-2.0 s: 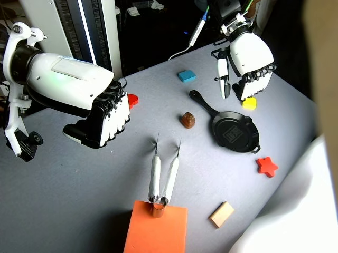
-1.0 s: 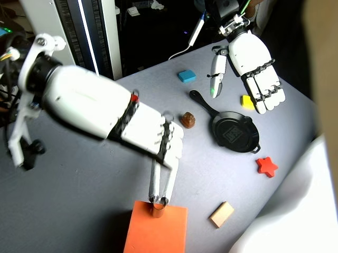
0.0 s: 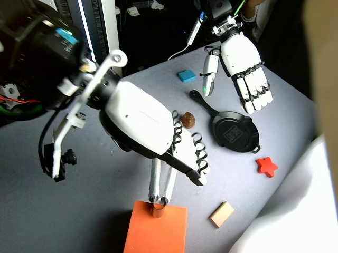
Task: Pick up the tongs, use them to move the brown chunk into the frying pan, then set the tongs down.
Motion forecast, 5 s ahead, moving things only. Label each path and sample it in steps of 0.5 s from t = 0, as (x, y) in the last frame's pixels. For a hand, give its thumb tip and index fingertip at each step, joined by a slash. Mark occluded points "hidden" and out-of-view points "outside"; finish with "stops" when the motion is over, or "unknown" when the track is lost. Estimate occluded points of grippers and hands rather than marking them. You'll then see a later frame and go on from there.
metal tongs with white handles: (163, 180) (163, 180) (163, 180) (163, 180) (163, 180) (163, 180) (163, 180) (162, 179) (162, 172) (161, 146) (159, 123)
left robot hand: (124, 148)/(200, 155) (129, 154)/(199, 162) (134, 161)/(198, 169) (136, 167)/(196, 174) (138, 171)/(194, 178) (140, 174)/(194, 181) (141, 178)/(192, 183) (144, 180)/(181, 182) (146, 178)/(176, 178) (146, 156)/(174, 154) (147, 132)/(175, 133)
right robot hand: (205, 95)/(250, 112) (207, 95)/(251, 110) (209, 94)/(252, 109) (208, 94)/(251, 109) (207, 94)/(250, 110) (207, 94)/(250, 110) (208, 94)/(250, 110) (208, 94)/(250, 110) (208, 94)/(250, 110) (208, 94)/(250, 110) (213, 95)/(256, 110)

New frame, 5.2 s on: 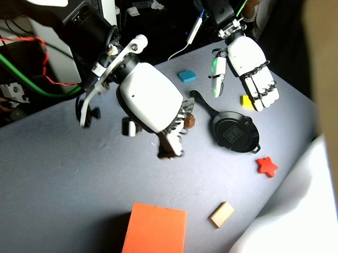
metal tongs with white handles: (157, 116) (159, 113) (160, 111) (161, 114) (163, 118) (164, 122) (164, 125) (163, 127) (163, 128) (163, 128) (166, 129)
left robot hand: (149, 122)/(176, 126) (152, 116)/(175, 125) (155, 112)/(174, 125) (157, 112)/(172, 126) (158, 116)/(173, 130) (160, 120)/(175, 134) (160, 122)/(174, 136) (160, 124)/(173, 138) (160, 125)/(172, 138) stops
right robot hand: (216, 96)/(259, 110) (221, 97)/(265, 110) stops

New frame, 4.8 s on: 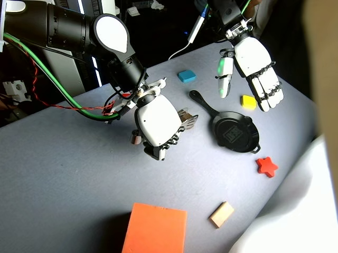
metal tongs with white handles: (164, 129) (169, 130) (172, 126) (202, 124) (205, 125) (207, 127) (209, 130) (205, 130) (204, 128) (195, 125) (177, 125)
brown chunk: (187, 121) (196, 130) (200, 125) (227, 121) (228, 124) (229, 127) (230, 131) (228, 134) stops
left robot hand: (161, 126)/(171, 138) (165, 125)/(170, 137) (167, 121)/(172, 133) (196, 120)/(203, 132) (200, 121)/(207, 133) (202, 122)/(209, 135) (203, 124)/(210, 138) (200, 124)/(209, 140) (199, 123)/(209, 140) (190, 120)/(202, 137) (172, 121)/(188, 137)
right robot hand: (222, 96)/(266, 110) (222, 96)/(266, 110) (222, 96)/(266, 110) (224, 96)/(269, 110) (227, 96)/(273, 110) (228, 96)/(275, 111) (228, 96)/(275, 111) (228, 96)/(275, 111) (228, 96)/(275, 111) (228, 96)/(276, 111) (223, 96)/(270, 113)

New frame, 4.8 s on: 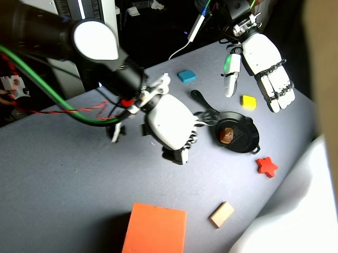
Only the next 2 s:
metal tongs with white handles: (180, 124) (174, 126) (168, 128) (163, 130) (162, 137)
left robot hand: (175, 120)/(189, 137) (167, 122)/(185, 139) (159, 125)/(182, 141) (152, 128)/(179, 143) (146, 129)/(179, 142)
right robot hand: (228, 96)/(276, 111) (216, 97)/(261, 115) (203, 99)/(245, 118) (192, 99)/(232, 121) (187, 97)/(227, 119)

